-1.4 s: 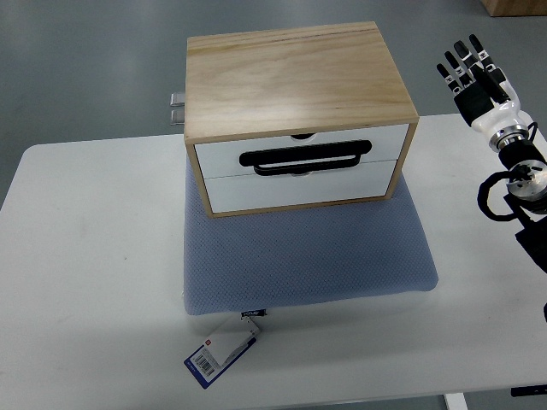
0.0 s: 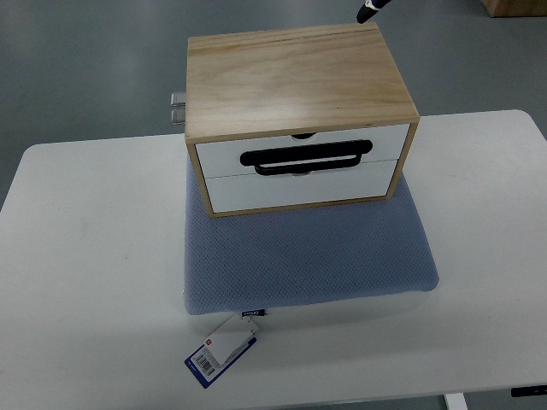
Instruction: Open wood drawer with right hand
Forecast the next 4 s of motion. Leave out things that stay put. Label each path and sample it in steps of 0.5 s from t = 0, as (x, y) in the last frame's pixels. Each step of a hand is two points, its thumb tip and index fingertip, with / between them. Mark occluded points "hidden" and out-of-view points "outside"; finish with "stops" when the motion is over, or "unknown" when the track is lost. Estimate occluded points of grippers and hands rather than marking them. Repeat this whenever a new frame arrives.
white-fronted wooden drawer with black handle: (303, 150) (303, 150) (303, 150) (303, 150) (303, 167) (306, 178) (310, 183) stops
right robot hand: (360, 20)/(312, 0) (314, 144)/(274, 97) (312, 200)/(277, 145) (330, 211)/(301, 155) (341, 241)/(298, 190) (355, 266)/(296, 218) (368, 266)/(305, 215) (347, 129)/(288, 67) outside

